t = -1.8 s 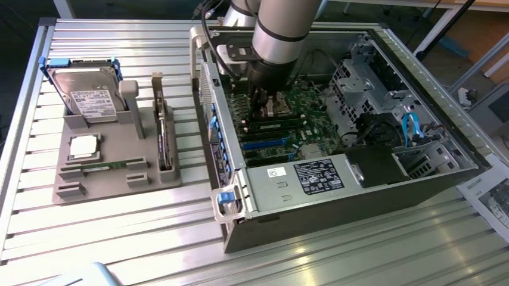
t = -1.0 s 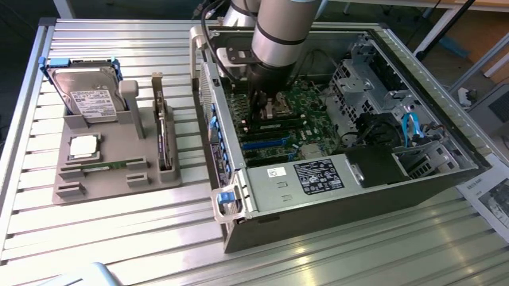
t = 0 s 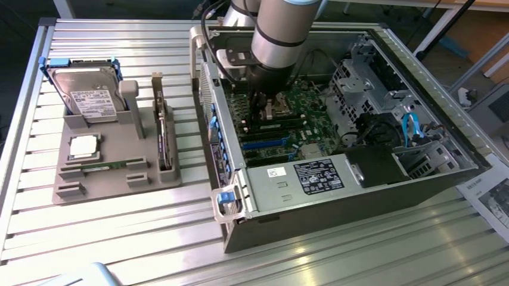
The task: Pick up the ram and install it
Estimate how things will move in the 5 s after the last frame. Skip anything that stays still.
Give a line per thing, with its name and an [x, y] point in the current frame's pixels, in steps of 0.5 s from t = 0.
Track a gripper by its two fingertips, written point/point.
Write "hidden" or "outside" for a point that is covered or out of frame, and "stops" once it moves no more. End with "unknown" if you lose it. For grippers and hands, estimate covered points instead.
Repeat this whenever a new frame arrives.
gripper: [242, 155]/[242, 155] [242, 155]/[242, 156] [242, 156]/[242, 156] [242, 157]/[242, 157] [242, 157]/[242, 157] [242, 158]/[242, 158] [242, 157]/[242, 157] [242, 154]/[242, 154] [242, 151]/[242, 151] [242, 147]/[242, 147] [242, 142]/[242, 142]

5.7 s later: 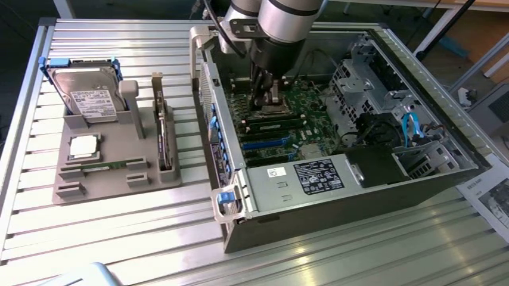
gripper: [242, 139]/[242, 139] [249, 140]/[249, 140] [257, 140]/[257, 140] [266, 140]/[266, 141] [275, 141]/[275, 141] [283, 141]/[283, 141] [284, 141]/[284, 141] [285, 136]/[285, 136] [286, 130]/[286, 130] [288, 122]/[288, 123] [288, 121]/[288, 121]

